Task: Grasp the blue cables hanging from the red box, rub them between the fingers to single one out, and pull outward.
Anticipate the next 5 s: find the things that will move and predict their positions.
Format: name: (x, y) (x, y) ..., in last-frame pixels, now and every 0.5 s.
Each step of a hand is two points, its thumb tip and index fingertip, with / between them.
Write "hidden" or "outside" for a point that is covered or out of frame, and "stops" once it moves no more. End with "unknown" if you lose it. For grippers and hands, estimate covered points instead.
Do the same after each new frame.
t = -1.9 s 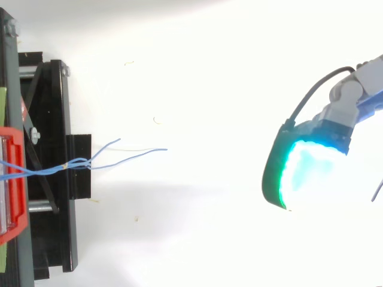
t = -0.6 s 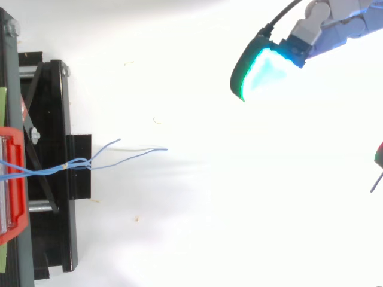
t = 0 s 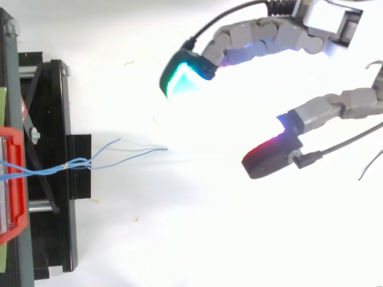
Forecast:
blue cables: (66, 166) (66, 166) (66, 166) (66, 165) (66, 164) (66, 163) (69, 166) (68, 167) (71, 183) (74, 213) (76, 219)
robot hand: (242, 158)/(172, 100) (172, 178)/(121, 126) (121, 198)/(82, 155) (92, 205)/(65, 171) (89, 196)/(73, 172) (85, 189)/(81, 174) (77, 194)/(72, 176) (65, 186)/(63, 176) (72, 203)/(67, 191) (102, 245)/(93, 231) (105, 255)/(99, 244)

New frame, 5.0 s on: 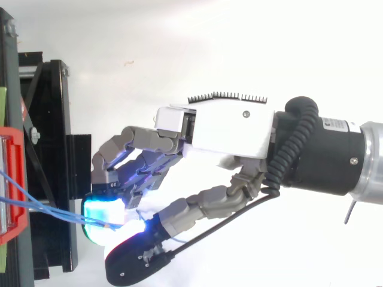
blue cables: (76, 219) (77, 220) (77, 224) (75, 223) (74, 221) (73, 219) (71, 219) (69, 218) (66, 217) (67, 214) (69, 214)
robot hand: (105, 255)/(99, 243) (96, 261)/(101, 248) (88, 263)/(96, 250) (77, 247)/(93, 243) (72, 236)/(91, 236) (76, 242)/(91, 233) (84, 258)/(91, 232) (77, 254)/(89, 235) (70, 251)/(87, 238) (81, 251)/(99, 239) (87, 248)/(105, 237)

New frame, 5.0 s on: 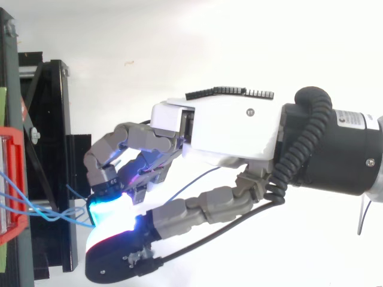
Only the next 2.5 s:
robot hand: (87, 248)/(105, 237) (99, 249)/(114, 239) (112, 250)/(123, 241) (117, 249)/(126, 241) stops

